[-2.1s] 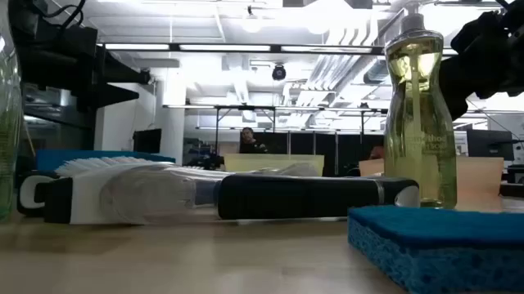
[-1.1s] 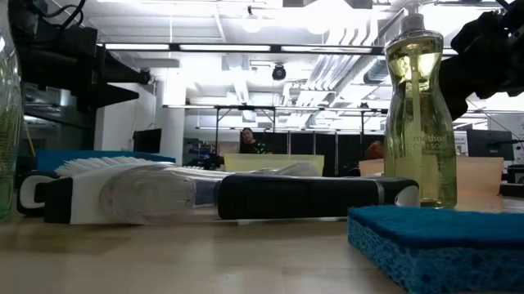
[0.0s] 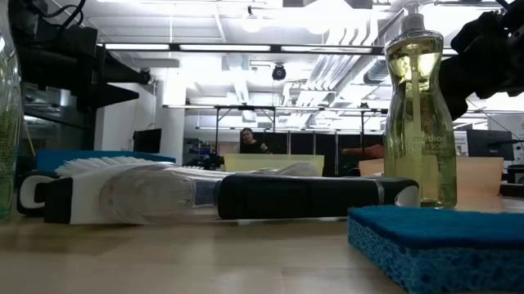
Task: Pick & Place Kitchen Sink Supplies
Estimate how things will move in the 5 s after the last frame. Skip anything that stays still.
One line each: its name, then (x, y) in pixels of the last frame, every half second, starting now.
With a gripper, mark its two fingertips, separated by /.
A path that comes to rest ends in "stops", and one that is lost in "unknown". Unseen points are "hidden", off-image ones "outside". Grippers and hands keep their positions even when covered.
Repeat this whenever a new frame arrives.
robot's right gripper: (419, 78)/(413, 86) (418, 64)/(411, 74) (403, 77)/(401, 86) (412, 62)/(410, 70) (437, 63)/(437, 71) (476, 72)/(469, 83) (474, 76)/(452, 102) (448, 59)/(414, 84) (426, 41)/(393, 70) (414, 43)/(387, 69) (412, 46)/(387, 70)

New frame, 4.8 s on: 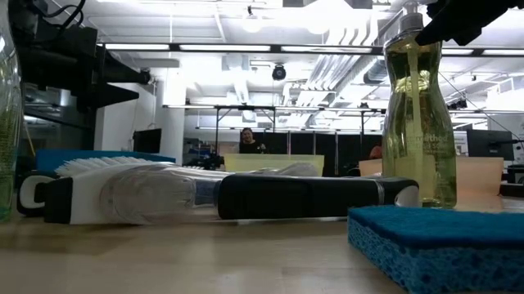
yellow dish soap bottle: (418, 116) (418, 116) (418, 115) (414, 97) (402, 59) (402, 56) (412, 72) (419, 84) (419, 93) (408, 115) (407, 126)
robot's right gripper: (414, 45)/(388, 70) (411, 47)/(387, 71) (408, 48)/(386, 71) (408, 27)/(388, 53) (389, 2)/(388, 22) (387, 18)/(399, 27) (394, 45)/(413, 47) (400, 57)/(421, 58) (391, 70)/(412, 67) (386, 91)/(408, 89) (392, 99)/(414, 97)

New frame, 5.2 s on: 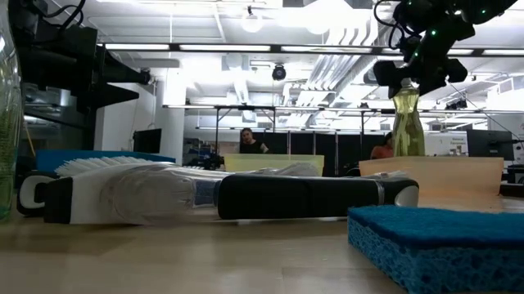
yellow dish soap bottle: (408, 129) (413, 132) (416, 137) (419, 141) stops
robot's right gripper: (390, 96)/(413, 96) (394, 99)/(418, 100) (406, 101)/(432, 100) (405, 112)/(431, 111) (407, 113)/(433, 112) (405, 115)/(434, 114) (404, 114)/(432, 113) (405, 114)/(433, 112) (399, 116)/(433, 114) (402, 107)/(434, 107) (410, 83)/(440, 90)

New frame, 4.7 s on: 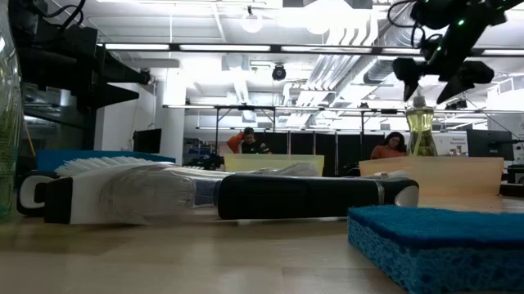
robot's right gripper: (406, 99)/(437, 101) (406, 73)/(433, 85) (409, 48)/(416, 75) (461, 16)/(451, 56) outside/(519, 3) outside outside/(451, 2) outside/(405, 11) outside/(468, 9) outside outside

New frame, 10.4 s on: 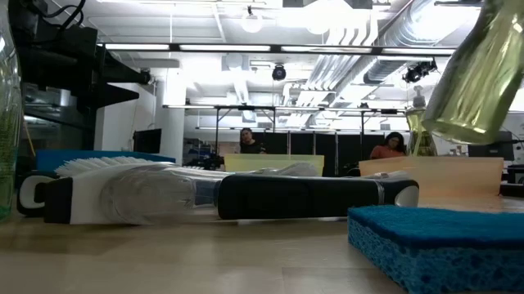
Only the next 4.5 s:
yellow dish soap bottle: (486, 59) (441, 50) (415, 53) (404, 72) (403, 84) (392, 92) (371, 98) (362, 99) (359, 86) (361, 75)
robot's right gripper: outside outside/(482, 24) (432, 11)/(450, 27) (406, 42)/(431, 49) (401, 57)/(428, 62) (399, 70)/(424, 72) (367, 73)/(388, 75) (362, 74)/(381, 77) (366, 59)/(377, 64) (371, 47)/(374, 51)

